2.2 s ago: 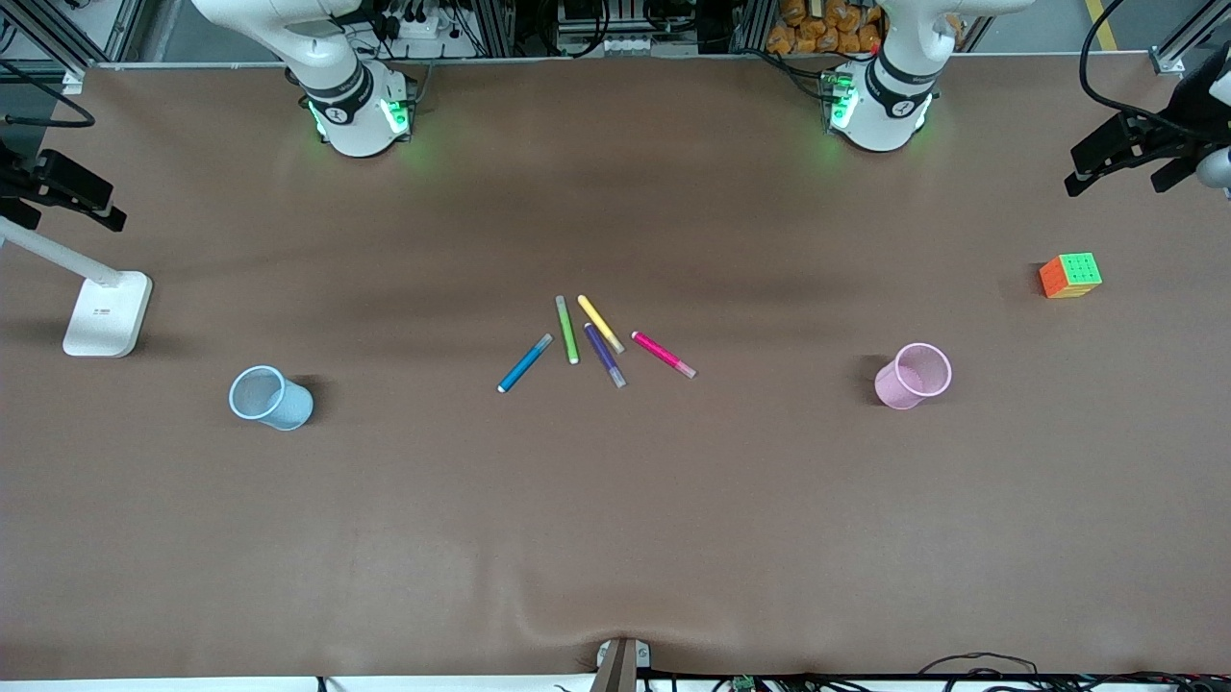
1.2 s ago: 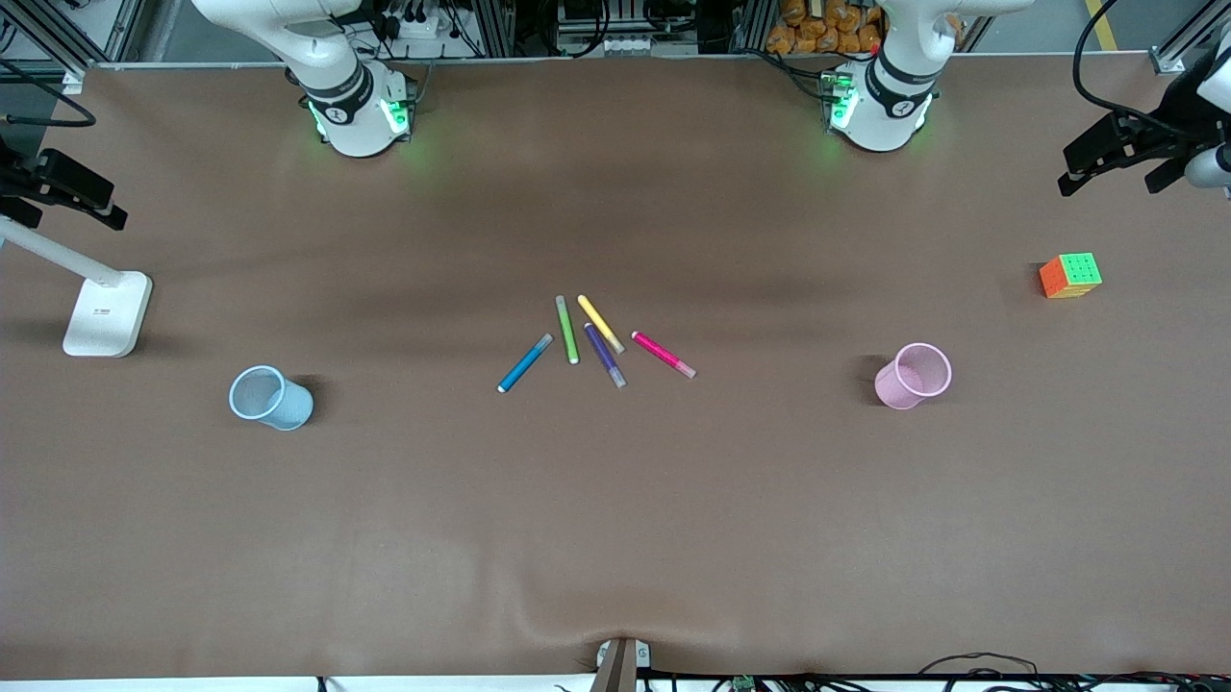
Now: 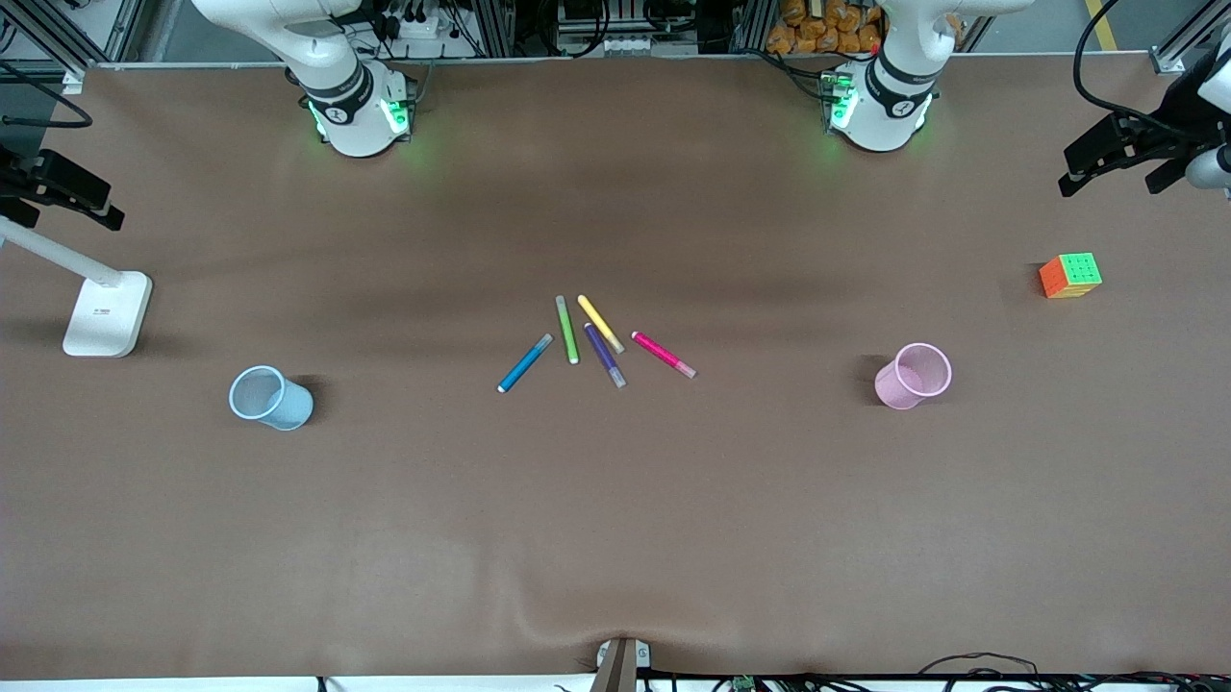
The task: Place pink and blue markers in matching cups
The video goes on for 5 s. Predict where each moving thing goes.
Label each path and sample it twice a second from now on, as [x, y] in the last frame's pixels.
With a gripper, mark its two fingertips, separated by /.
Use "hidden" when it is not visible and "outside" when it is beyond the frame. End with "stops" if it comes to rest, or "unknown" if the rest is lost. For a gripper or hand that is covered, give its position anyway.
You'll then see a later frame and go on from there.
robot's left gripper: [1067, 193]/[1147, 187] [1066, 193]/[1146, 187] [1064, 196]/[1144, 190] [979, 258]/[1053, 251] [878, 296]/[945, 281] [804, 315]/[864, 290] [729, 334]/[780, 304] [692, 364]/[733, 329] [664, 385]/[697, 347] [644, 388]/[675, 350] [640, 383]/[669, 345]
robot's right gripper: [41, 221]/[119, 223] [40, 221]/[119, 223] [37, 221]/[115, 224] [37, 221]/[115, 224] [37, 221]/[115, 224] [61, 240]/[137, 243] [78, 256]/[151, 260] [94, 272]/[166, 276] [125, 279]/[193, 284] [194, 302]/[258, 312] [259, 327]/[321, 336]

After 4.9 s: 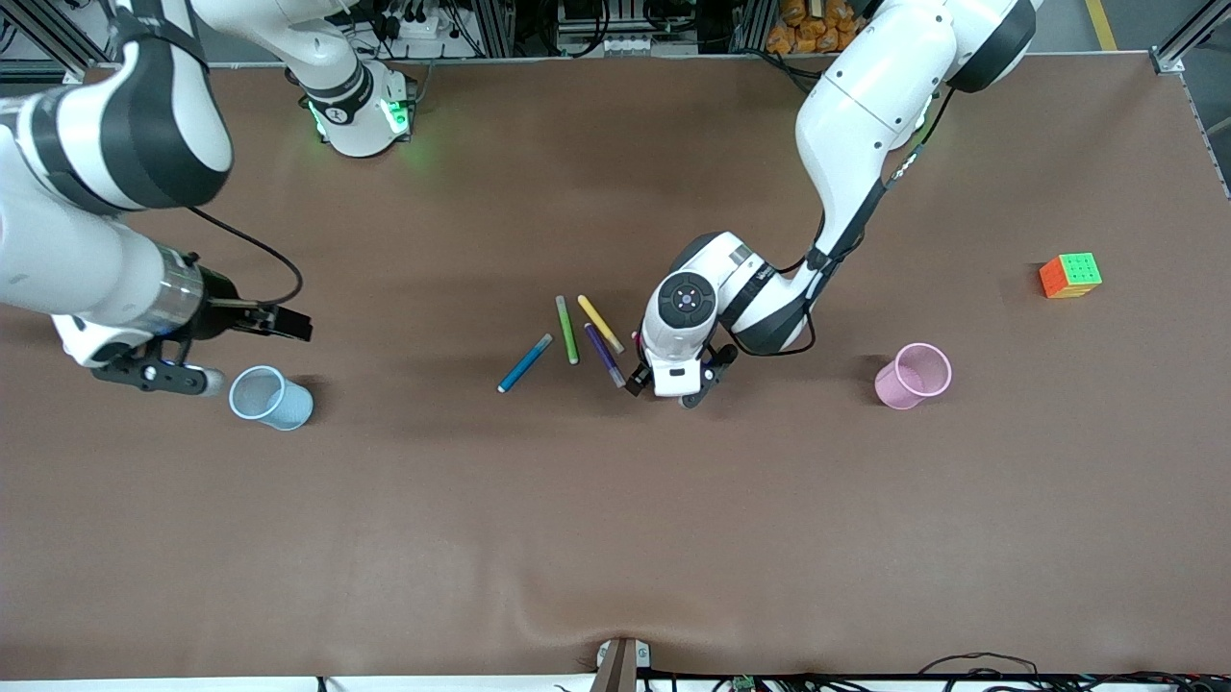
pink marker: [664, 354] [663, 354] [660, 360] [659, 362] [683, 372] hidden hidden hidden [936, 385] [955, 379] [954, 378]
blue marker: [523, 363] [523, 363] [523, 363] [523, 363] [523, 363] [524, 363] [525, 362] [519, 361] [462, 369] [349, 381] [272, 392]
robot's left gripper: [640, 383]/[670, 345] [644, 379]/[663, 349] [648, 374]/[660, 355] [653, 369]/[658, 361] [678, 380]/[682, 372] [733, 387]/[737, 378] [793, 381]/[797, 372] [879, 382]/[883, 372] [944, 382]/[947, 372] [956, 372]/[959, 362] [956, 370]/[959, 360]
robot's right gripper: [246, 324]/[309, 333] [304, 334]/[360, 351] [386, 357]/[437, 381] [431, 375]/[477, 400] [464, 380]/[502, 405] [481, 381]/[510, 400] [498, 381]/[511, 389] [499, 383]/[507, 388] [466, 399]/[474, 403] [343, 418]/[353, 421] [223, 441]/[234, 443]

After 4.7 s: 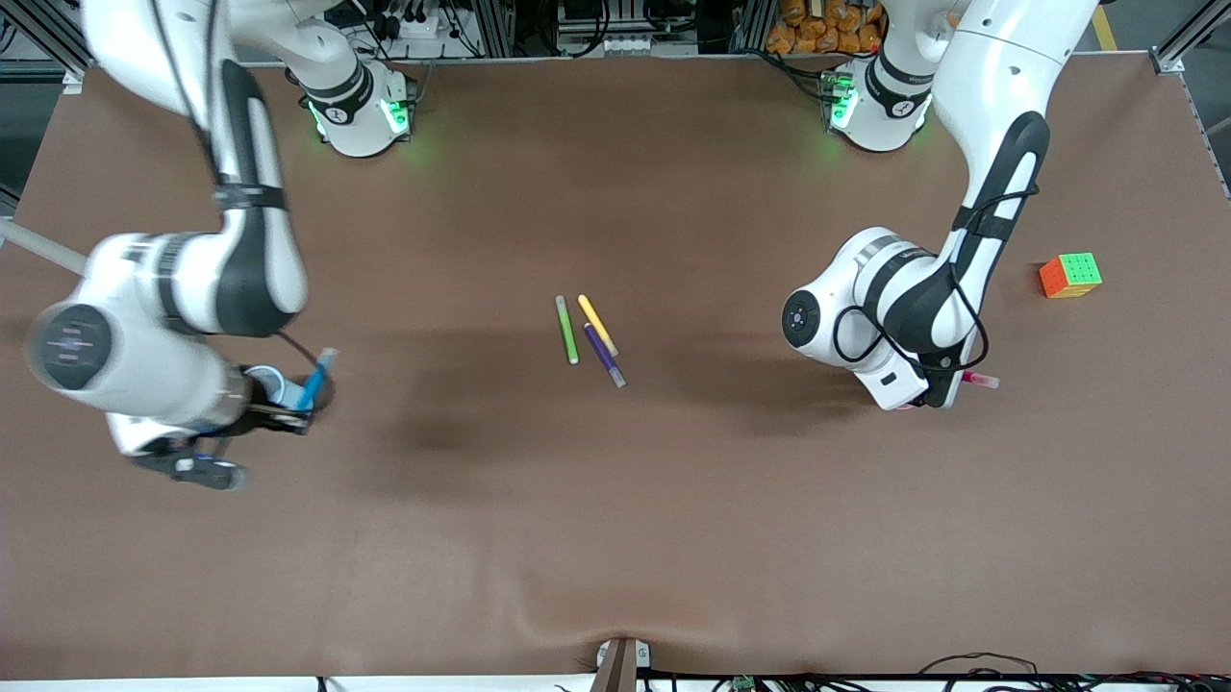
pink marker: [962, 377] [950, 378] hidden hidden [921, 379] stops
blue marker: [314, 384] [253, 396] [226, 403] [234, 405] [251, 407] [263, 405] stops
robot's left gripper: [956, 371]/[959, 361] [956, 371]/[960, 360] [955, 379]/[962, 354] [957, 375]/[966, 349] [959, 362]/[973, 331] [980, 337]/[1004, 307] [975, 313]/[1006, 287] [1008, 283]/[1046, 266] [1028, 245]/[1076, 234] [1028, 211]/[1099, 201] [1049, 203]/[1128, 191]
robot's right gripper: [289, 424]/[300, 427] [215, 444]/[226, 445] [192, 453]/[204, 453] [202, 449]/[213, 450] [222, 442]/[233, 442] [204, 436]/[253, 438] [180, 423]/[237, 429] [157, 394]/[211, 401] [123, 359]/[181, 366] [105, 354]/[164, 361] [91, 346]/[153, 352]

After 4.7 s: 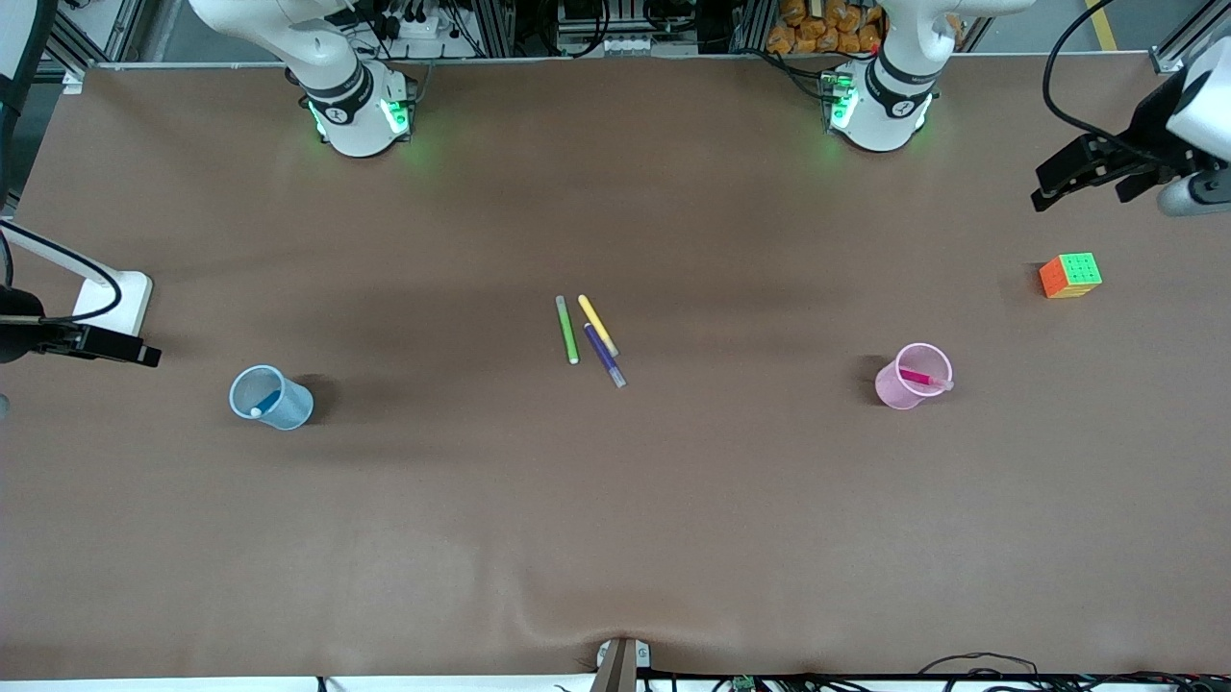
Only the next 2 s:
robot's left gripper: [1039, 207]/[1116, 196] [1048, 200]/[1127, 189] [1046, 199]/[1124, 189] [1061, 197]/[1141, 189] [1074, 195]/[1155, 187]
robot's right gripper: [96, 351]/[156, 358] [77, 333]/[142, 338] [59, 317]/[122, 319] [35, 285]/[112, 283] [64, 230]/[135, 236]

